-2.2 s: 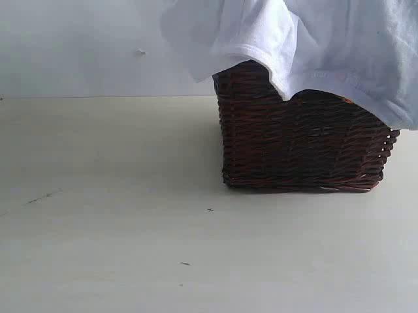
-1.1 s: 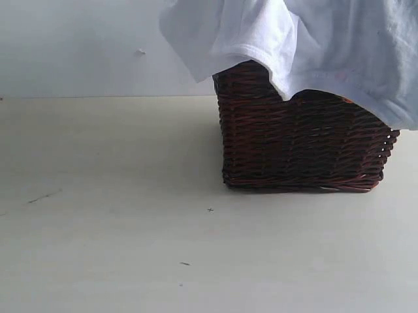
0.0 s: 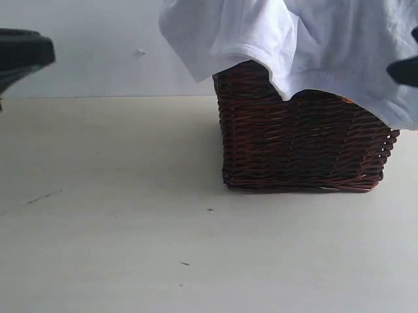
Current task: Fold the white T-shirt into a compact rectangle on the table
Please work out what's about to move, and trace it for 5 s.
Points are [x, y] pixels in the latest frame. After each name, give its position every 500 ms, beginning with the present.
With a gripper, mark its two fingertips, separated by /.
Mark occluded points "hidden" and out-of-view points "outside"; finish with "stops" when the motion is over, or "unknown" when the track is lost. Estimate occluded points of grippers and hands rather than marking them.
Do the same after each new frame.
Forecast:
white T-shirt: [312, 46] [310, 44] [307, 42] [305, 41] [306, 40] [308, 40] [311, 40] [316, 40] [325, 41] [338, 43] [349, 45]
robot's left gripper: [57, 27]/[72, 36] [107, 64]/[125, 85] [102, 57]/[120, 78] [135, 74]/[148, 108] [226, 67]/[231, 110] [265, 32]/[271, 87] [274, 43]/[279, 94] outside/[302, 45] [290, 19]/[291, 21] outside outside
robot's right gripper: [394, 77]/[417, 42] outside outside outside outside stops

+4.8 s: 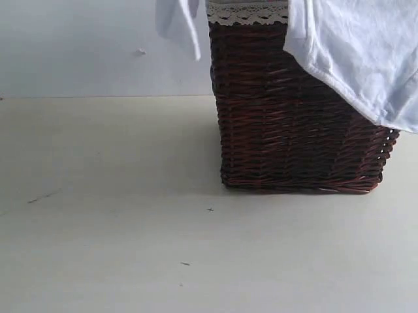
white T-shirt: [346, 44] [350, 49] [327, 60] [230, 56] [131, 38] [72, 27] hidden [52, 163] [55, 207] [56, 239] [54, 251]

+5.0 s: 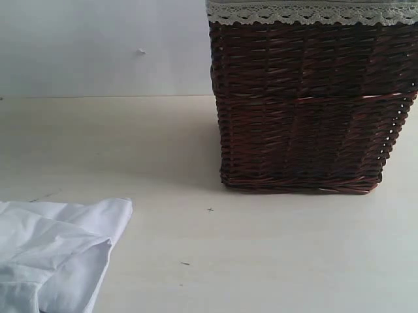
white T-shirt: [54, 251] [54, 251] [54, 251] [54, 251] [54, 250] [54, 248] [59, 198] [69, 170] [68, 179] [75, 179] [83, 182]
robot's left gripper: outside outside outside [90, 212]/[91, 255] [95, 223]/[105, 264] [97, 227]/[97, 228] [27, 30]/[28, 32] outside outside [43, 22]/[44, 24] [58, 23]/[59, 25]
robot's right gripper: outside outside outside outside outside outside outside outside [277, 260]/[287, 199] [119, 95]/[165, 60] [57, 109]/[106, 80]

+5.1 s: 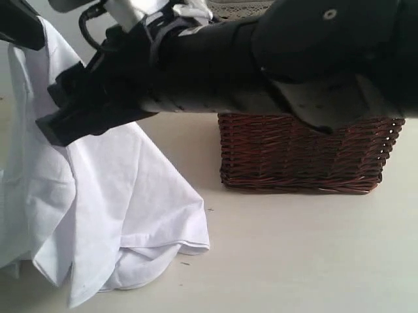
white T-shirt: [85, 183] [91, 187] [91, 191] [107, 186] [143, 209] [157, 222] [157, 223] [157, 210] [139, 175] [76, 208] [25, 251]
robot's left gripper: [62, 26]/[62, 28] [76, 33]/[76, 35] [74, 26]/[74, 28] [42, 58]/[42, 60] [77, 102]/[95, 136] [154, 230]/[169, 273] [214, 205]/[251, 264] [194, 215]/[196, 217] outside outside outside
robot's right gripper: [44, 93]/[97, 64] [44, 137]/[93, 107] [65, 138]/[71, 133] [159, 104]/[160, 103] [216, 78]/[217, 77] [218, 77]/[219, 76] [227, 83]/[227, 82] [242, 79]/[243, 78] [209, 74]/[209, 73] [273, 11]/[273, 11] [325, 14]/[326, 13]

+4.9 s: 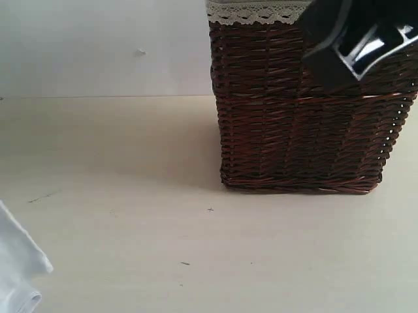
white T-shirt: [16, 267] [49, 208] [56, 166] [60, 177] [60, 177] [62, 180] [71, 192] [98, 212] [98, 212] [98, 212] [96, 208]
robot's left gripper: outside [44, 81]/[50, 83] [6, 27]/[39, 33] [36, 62]/[67, 59] [121, 138]/[121, 138] [113, 202]/[114, 202] [148, 242]/[148, 243] [200, 265]/[200, 266] [83, 209]/[115, 231] [74, 197]/[103, 220] [77, 191]/[79, 193]
robot's right gripper: [312, 26]/[312, 26] [360, 33]/[361, 32] [351, 59]/[351, 59] [351, 59]/[351, 59] [352, 60]/[352, 60] [352, 61]/[352, 60] [352, 61]/[352, 60] [352, 61]/[352, 60] [356, 66]/[357, 65] [357, 67]/[357, 66] [354, 90]/[355, 89]

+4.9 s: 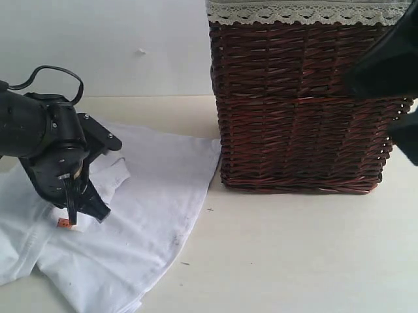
white T-shirt: [98, 211] [90, 199] [83, 189] [80, 191] [77, 192] stops
robot's left gripper: [78, 195]/[79, 196] [39, 100]/[41, 101] outside outside [2, 95]/[20, 102] [14, 117]/[26, 141] [9, 129]/[12, 155] [8, 136]/[8, 167] [20, 119]/[20, 121] outside outside
robot's right gripper: [355, 87]/[355, 87] [353, 88]/[353, 87] [351, 86]/[352, 86] [351, 86]/[351, 86] [348, 89]/[349, 89] [349, 90]/[349, 89] [349, 90]/[349, 89] [350, 91]/[350, 91] [350, 92]/[351, 91] [350, 92]/[351, 91] [347, 111]/[347, 111]

